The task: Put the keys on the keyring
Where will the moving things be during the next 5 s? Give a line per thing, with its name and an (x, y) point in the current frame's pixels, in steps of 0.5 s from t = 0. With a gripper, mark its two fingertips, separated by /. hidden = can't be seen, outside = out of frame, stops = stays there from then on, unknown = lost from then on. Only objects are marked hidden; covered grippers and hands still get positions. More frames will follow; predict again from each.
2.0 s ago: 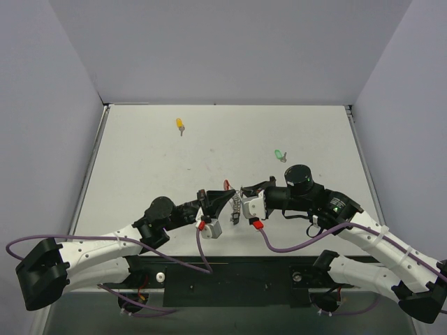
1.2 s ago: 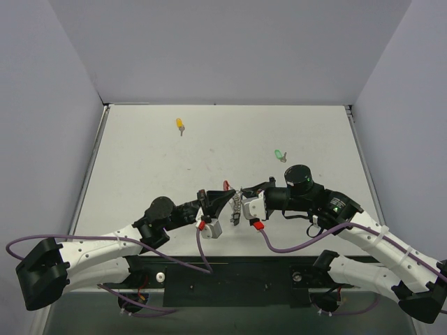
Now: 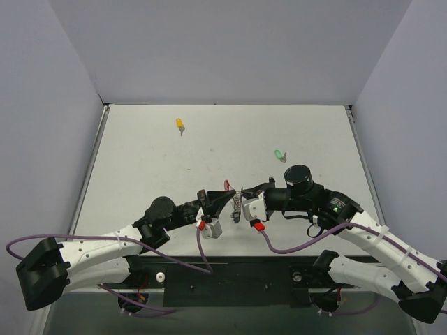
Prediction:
metal keyring with red tab and hanging keys: (235, 203) (235, 206) (236, 207) (236, 207) (237, 208) (235, 207) (229, 206) (223, 205) (221, 201) (224, 206) (224, 202)
small silver key: (242, 193) (242, 195) (242, 196) (242, 197) (242, 197) (245, 193) (240, 189) (235, 187) (233, 197) (234, 191) (231, 192)
robot's left gripper: (235, 192)/(235, 192) (236, 194)/(236, 194) (236, 195)/(236, 195) (236, 196)/(236, 196) (237, 197)/(237, 197) (237, 196)/(237, 196) (225, 181)/(225, 181) (220, 188)/(220, 188) stops
robot's right gripper: (242, 193)/(242, 191) (242, 195)/(241, 193) (241, 196)/(241, 194) (241, 197)/(241, 194) (241, 197)/(241, 194) (245, 192)/(245, 189) (244, 188)/(244, 186) (236, 183)/(237, 180) (234, 195)/(234, 192) (234, 187)/(235, 185) (231, 189)/(232, 186)

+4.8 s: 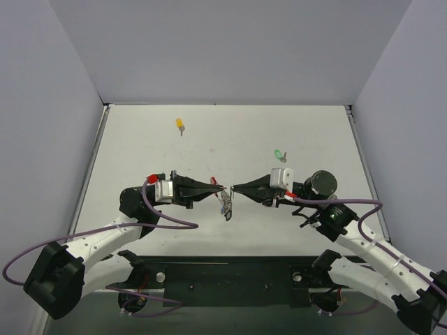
metal keyring with red tab and hanging keys: (223, 200) (225, 205) (226, 206) (224, 204) (224, 203) (226, 206) (226, 205) (226, 206) stops
small silver key: (232, 191) (230, 193) (230, 194) (230, 194) (230, 194) (230, 195) (230, 195) (229, 195) (229, 197) (230, 199) (230, 201)
robot's left gripper: (222, 187)/(222, 187) (223, 189)/(223, 189) (223, 189)/(223, 189) (223, 190)/(223, 190) (223, 191)/(223, 191) (223, 191)/(223, 191) (223, 191)/(223, 191) (223, 191)/(223, 191) (224, 191)/(224, 191) (225, 194)/(225, 194) (226, 196)/(226, 196)
robot's right gripper: (233, 188)/(233, 185) (230, 190)/(231, 187) (230, 191)/(230, 188) (231, 191)/(231, 188) (231, 191)/(231, 188) (230, 191)/(230, 189) (230, 192)/(230, 189) (229, 192)/(229, 189) (229, 193)/(229, 190) (229, 195)/(229, 192) (229, 198)/(229, 195)

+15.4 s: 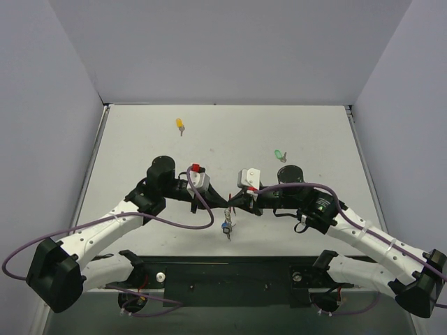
metal keyring with red tab and hanging keys: (228, 218) (228, 216) (227, 215) (228, 218) (226, 215) (225, 214) (224, 212) (223, 208) (225, 203) (228, 202) (232, 207)
small silver key: (234, 210) (233, 208) (233, 208) (234, 209) (233, 207) (231, 206) (229, 203) (228, 200) (228, 195) (231, 191) (236, 197)
robot's left gripper: (229, 206)/(229, 206) (227, 203)/(227, 203) (227, 203)/(227, 203) (228, 206)/(228, 206) (227, 202)/(227, 202) (225, 200)/(225, 200) (224, 199)/(224, 199) (223, 194)/(223, 194) (225, 190)/(225, 190) (227, 187)/(227, 187) (229, 193)/(229, 193)
robot's right gripper: (228, 203)/(228, 201) (227, 200)/(227, 197) (226, 200)/(226, 198) (227, 203)/(227, 201) (226, 199)/(227, 197) (227, 196)/(227, 194) (227, 195)/(227, 193) (228, 194)/(228, 192) (229, 194)/(229, 192) (232, 196)/(235, 186) (247, 206)/(248, 186)

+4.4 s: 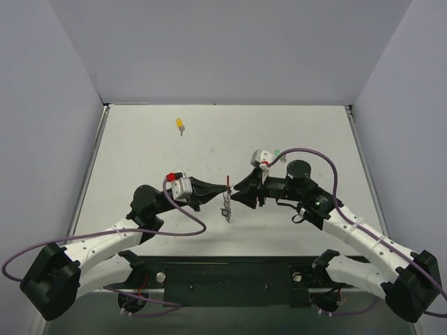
metal keyring with red tab and hanging keys: (227, 201) (231, 206) (236, 211) (238, 211) (239, 213) (243, 217) (251, 221) (264, 223) (272, 224) stops
small silver key: (230, 191) (235, 196) (240, 202) (242, 203) (243, 204) (247, 208) (257, 212) (270, 214) (276, 215) stops
robot's left gripper: (227, 187)/(227, 187) (229, 192)/(229, 192) (237, 198)/(237, 198) (240, 199)/(240, 199) (241, 199)/(241, 199) (242, 197)/(242, 200) (242, 196)/(242, 202) (253, 193)/(254, 210) (266, 199)/(268, 210) (272, 203)/(273, 211) (274, 207)/(275, 213)
robot's right gripper: (231, 195)/(234, 187) (247, 206)/(248, 185) (244, 199)/(244, 192) (242, 201)/(242, 196) (242, 201)/(242, 198) (244, 201)/(244, 199) (254, 209)/(254, 206) (271, 209)/(270, 207) (276, 210)/(276, 208) stops

